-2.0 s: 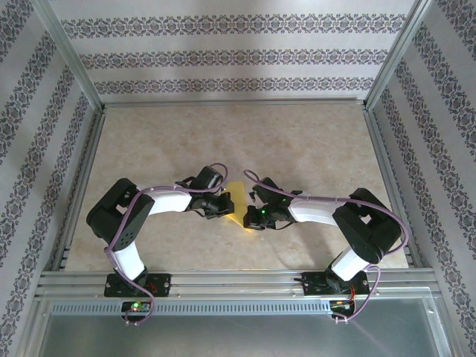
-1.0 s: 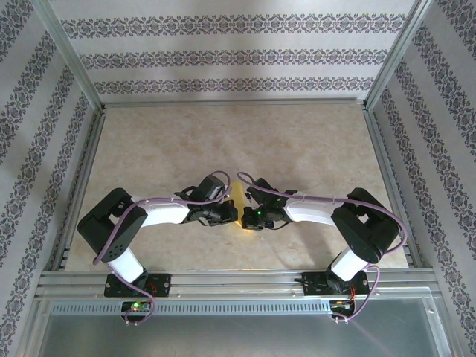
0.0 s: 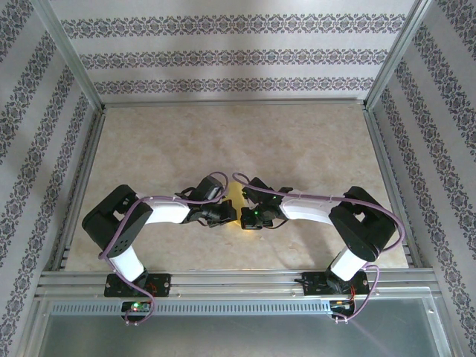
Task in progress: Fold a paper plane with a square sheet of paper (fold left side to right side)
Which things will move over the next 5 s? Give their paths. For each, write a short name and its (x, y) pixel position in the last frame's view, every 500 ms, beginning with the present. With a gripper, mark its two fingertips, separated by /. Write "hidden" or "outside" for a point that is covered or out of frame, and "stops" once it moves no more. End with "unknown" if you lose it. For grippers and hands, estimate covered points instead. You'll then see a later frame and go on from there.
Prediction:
robot's left gripper: (236, 219)/(236, 218) (221, 209)/(221, 209) (209, 202)/(209, 202) (228, 214)/(228, 214) (230, 212)/(230, 212) (230, 213)/(231, 213) (231, 213)/(231, 212) (231, 212)/(231, 212) (232, 212)/(232, 212) (232, 212)/(232, 212) (232, 210)/(235, 210)
robot's right gripper: (245, 227)/(246, 227) (245, 227)/(246, 227) (245, 226)/(246, 226) (245, 227)/(246, 227) (245, 227)/(246, 227) (246, 226)/(247, 226) (238, 219)/(238, 219) (236, 220)/(237, 220) (238, 222)/(239, 222) (251, 229)/(252, 229) (262, 220)/(268, 221)

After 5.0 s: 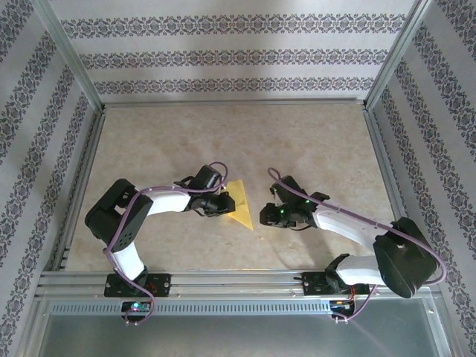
robot's left gripper: (232, 211)/(234, 210) (211, 184)/(219, 181) (202, 198)/(210, 195) (202, 196)/(212, 191) (217, 193)/(224, 187) (225, 191)/(230, 187) (229, 187)/(230, 187) (229, 182)/(229, 182) stops
robot's right gripper: (262, 220)/(268, 221) (247, 203)/(258, 200) (239, 206)/(246, 204) (243, 202)/(243, 202) (246, 202)/(246, 202) (248, 200)/(248, 200) (252, 197)/(258, 195) (262, 193)/(278, 188) (247, 214)/(259, 208) (233, 217)/(244, 210) (237, 216)/(246, 209)

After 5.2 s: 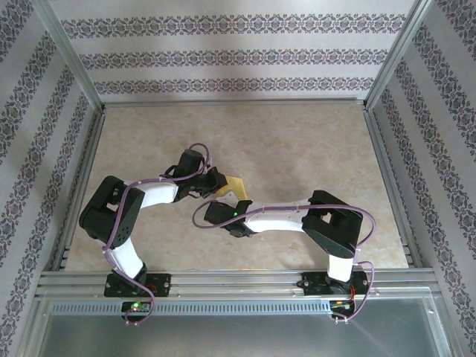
robot's left gripper: (228, 184)/(228, 183) (227, 184)/(227, 184) (227, 184)/(227, 184) (225, 185)/(226, 184) (203, 175)/(209, 171) (203, 199)/(209, 195) (219, 203)/(224, 201) (229, 200)/(234, 198) (230, 199)/(236, 196) stops
robot's right gripper: (241, 217)/(249, 211) (244, 218)/(250, 213) (246, 217)/(249, 215) (247, 217)/(248, 217) (246, 218)/(247, 218) (243, 220)/(244, 220) stops

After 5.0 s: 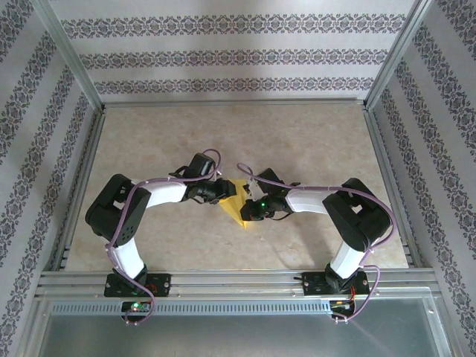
robot's left gripper: (230, 197)/(236, 194) (231, 198)/(237, 195) (232, 198)/(238, 196) (232, 198)/(238, 195) (232, 198)/(238, 195) (232, 198)/(238, 195) (232, 198)/(238, 195) (232, 198)/(238, 195) (232, 198)/(238, 195) (231, 196)/(239, 193) (236, 188)/(238, 188)
robot's right gripper: (242, 218)/(242, 218) (242, 218)/(242, 218) (240, 217)/(243, 217) (239, 211)/(245, 212) (243, 199)/(250, 201) (242, 204)/(245, 206) stops

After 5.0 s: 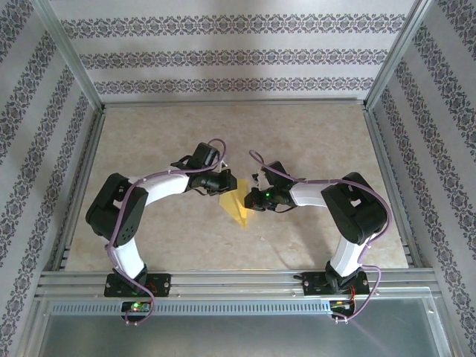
robot's right gripper: (244, 206)/(245, 206) (244, 206)/(245, 206) (244, 206)/(245, 206) (244, 206)/(245, 206) (243, 202)/(245, 203) (247, 197)/(249, 197) (239, 213)/(239, 213) (239, 217)/(240, 218) (240, 220)/(240, 220) stops

